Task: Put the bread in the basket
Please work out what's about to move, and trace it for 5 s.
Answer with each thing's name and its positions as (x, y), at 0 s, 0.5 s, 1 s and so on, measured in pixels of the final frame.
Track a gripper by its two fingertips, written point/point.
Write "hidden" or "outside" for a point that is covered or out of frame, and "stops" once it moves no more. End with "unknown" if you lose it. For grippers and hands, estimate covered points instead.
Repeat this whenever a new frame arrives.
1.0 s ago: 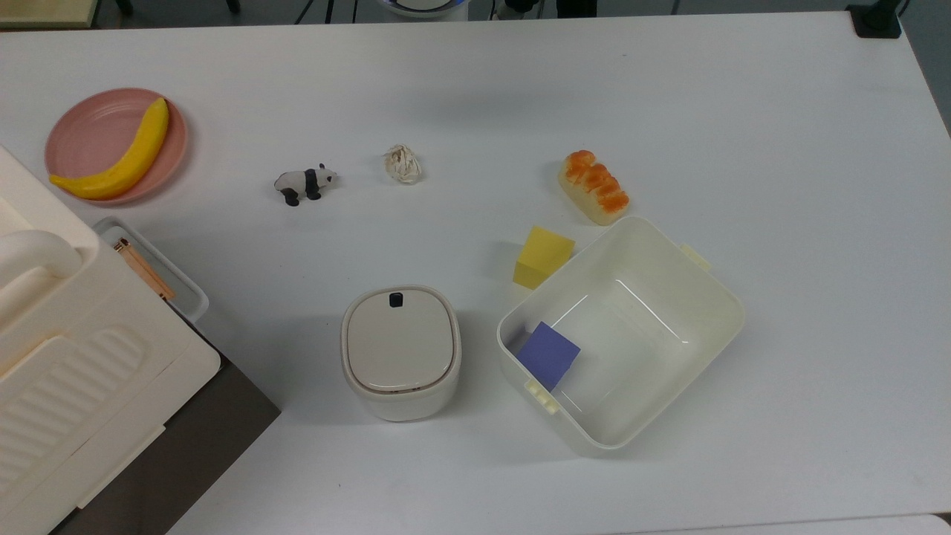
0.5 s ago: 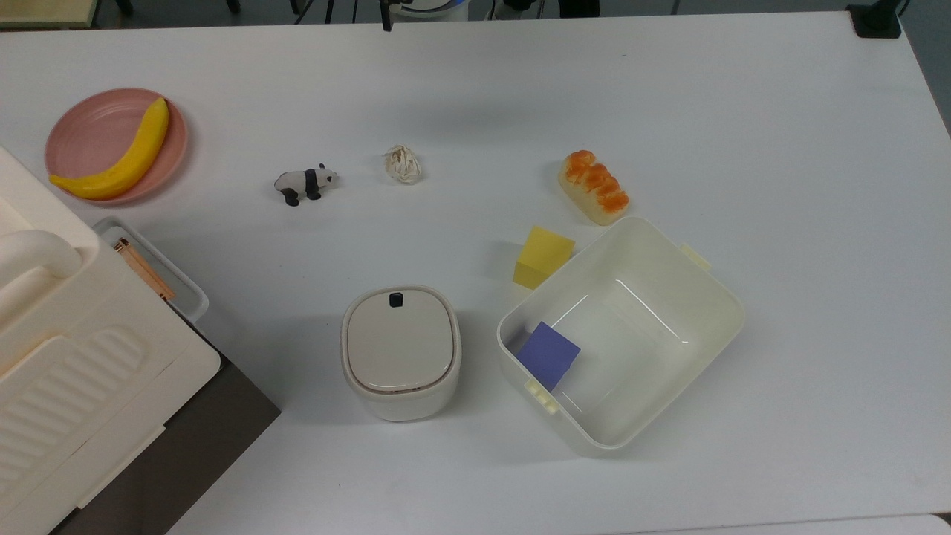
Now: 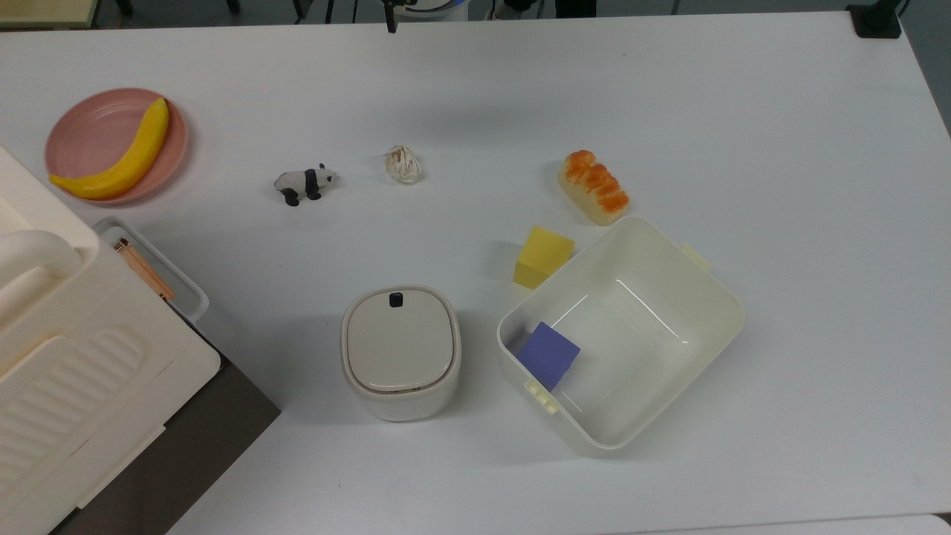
gripper: (308, 14)/(390, 27) (304, 21)/(365, 30) (352, 46)/(353, 46) (391, 41)/(392, 41) (424, 44)/(425, 44) (479, 52)/(479, 52) (567, 109)/(567, 108) (584, 149)/(585, 149) (559, 170)/(600, 152) (570, 185)/(618, 163) (580, 190)/(598, 183)

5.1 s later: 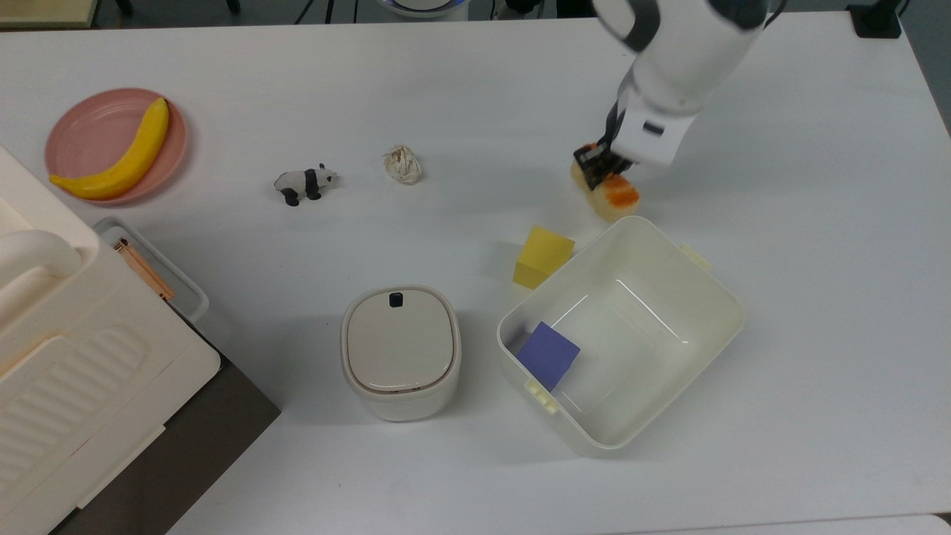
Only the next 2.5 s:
toy bread loaf: (606, 183) (628, 162) (603, 220) (622, 306) (655, 306) (658, 309)
gripper: (590, 184)/(605, 179) (617, 154)/(626, 152) (594, 213)/(604, 213) (575, 236)/(645, 244) (530, 199)/(607, 208) (422, 88)/(501, 95)

